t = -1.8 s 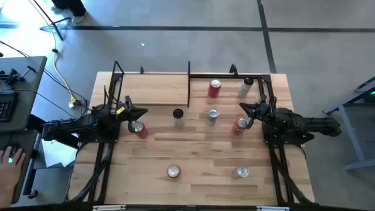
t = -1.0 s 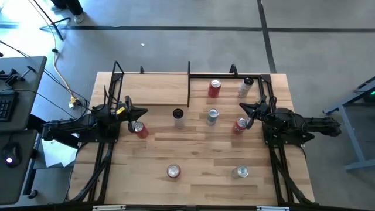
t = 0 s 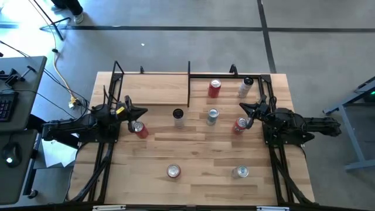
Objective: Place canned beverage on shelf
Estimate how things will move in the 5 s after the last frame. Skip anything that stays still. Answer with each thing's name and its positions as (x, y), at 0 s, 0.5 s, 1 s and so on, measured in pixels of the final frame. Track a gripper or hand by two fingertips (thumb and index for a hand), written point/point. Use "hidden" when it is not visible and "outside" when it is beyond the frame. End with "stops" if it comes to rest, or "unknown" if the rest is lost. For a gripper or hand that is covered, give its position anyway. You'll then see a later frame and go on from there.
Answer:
red soda can: (140, 130) (140, 130) (140, 130) (140, 130) (140, 130) (140, 130) (140, 130) (142, 127) (145, 121) (148, 115) (157, 101)
robot's left gripper: (148, 110)/(148, 110) (146, 111)/(146, 111) (151, 112)/(151, 112) (145, 115)/(145, 115) (138, 124)/(138, 124) (136, 126)/(137, 131) (134, 122)/(139, 131) (133, 123)/(140, 132) (135, 123)/(140, 130) (140, 110)/(145, 117) (151, 81)/(155, 88)

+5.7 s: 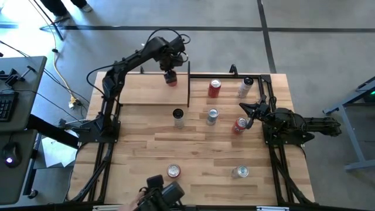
hand on the left: (141, 203)/(144, 192) (144, 205)/(148, 193) (144, 204)/(148, 191) (145, 204)/(148, 191) (142, 209)/(141, 200) outside outside outside outside outside outside
robot's left gripper: (167, 69)/(170, 77) (171, 72)/(173, 79) (171, 71)/(174, 79) (173, 68)/(176, 77) (168, 67)/(171, 74) (171, 85)/(171, 85) (176, 85)/(176, 85) (175, 82)/(175, 82) (169, 83)/(169, 83) (168, 76)/(168, 76) (170, 75)/(170, 75)

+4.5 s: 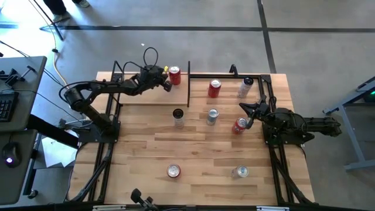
robot's left gripper: (168, 76)/(168, 76) (170, 75)/(170, 75) (170, 75)/(170, 75) (170, 75)/(170, 75) (177, 82)/(177, 82) (175, 88)/(175, 88) (168, 88)/(168, 88) (165, 87)/(165, 87) stops
robot's right gripper: (240, 104)/(240, 104) (240, 104)/(240, 104) (240, 104)/(240, 104) (240, 104)/(240, 104) (240, 104)/(240, 104) (240, 104)/(240, 104) (240, 103)/(240, 103) (242, 96)/(242, 96) (227, 83)/(229, 80) (215, 86)/(218, 77) (215, 89)/(217, 79)

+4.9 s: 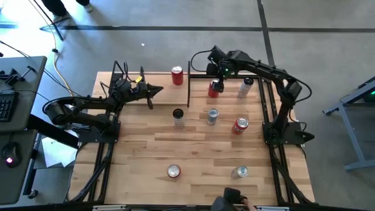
red soda can: (214, 88) (214, 88) (214, 88) (209, 89) (192, 89) (177, 90) (173, 92) (175, 91) (177, 91) stops
robot's right gripper: (214, 87)/(216, 77) (214, 90)/(215, 80) (214, 90)/(215, 82) (211, 89)/(213, 81) (193, 90)/(197, 81) (178, 88)/(181, 78) (175, 92)/(177, 83) (176, 92)/(178, 83) (177, 91)/(179, 82) (173, 91)/(175, 80) (177, 86)/(179, 78)

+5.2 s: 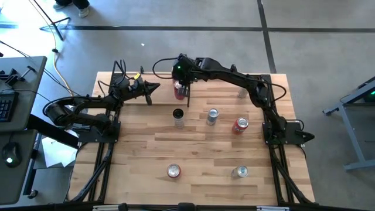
robot's left gripper: (160, 84)/(160, 84) (160, 84)/(160, 84) (160, 84)/(160, 84) (160, 84)/(160, 84) (160, 84)/(160, 84) (160, 84)/(160, 84) (160, 85)/(160, 85) (164, 90)/(164, 90) (169, 102)/(169, 104) (169, 104)/(171, 114) (171, 109)/(174, 119)
robot's right gripper: (180, 81)/(180, 80) (180, 86)/(180, 86) (178, 85)/(178, 85) (179, 82)/(179, 82) (178, 83)/(178, 83) (178, 81)/(178, 81) (169, 84)/(169, 84) (187, 93)/(187, 93) (207, 94)/(207, 94) stops

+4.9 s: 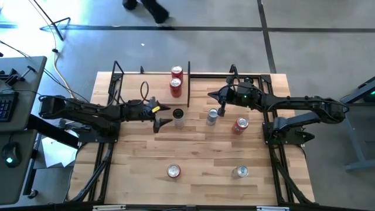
clear bottle with black cap: (179, 118) (179, 118) (179, 118) (177, 116) (169, 106) (161, 88) (160, 75) (161, 74) stops
hand on the left: outside outside outside outside outside outside (129, 206)/(123, 200) (134, 197)/(127, 191) (138, 189)/(130, 183) stops
robot's left gripper: (171, 109)/(173, 119) (174, 108)/(177, 119) (179, 108)/(181, 119) (180, 109)/(182, 117) (171, 99)/(171, 108) (160, 78)/(161, 87) (161, 66)/(162, 75) (161, 63)/(161, 71) (163, 64)/(163, 71) (163, 63)/(163, 71) (162, 61)/(163, 70)

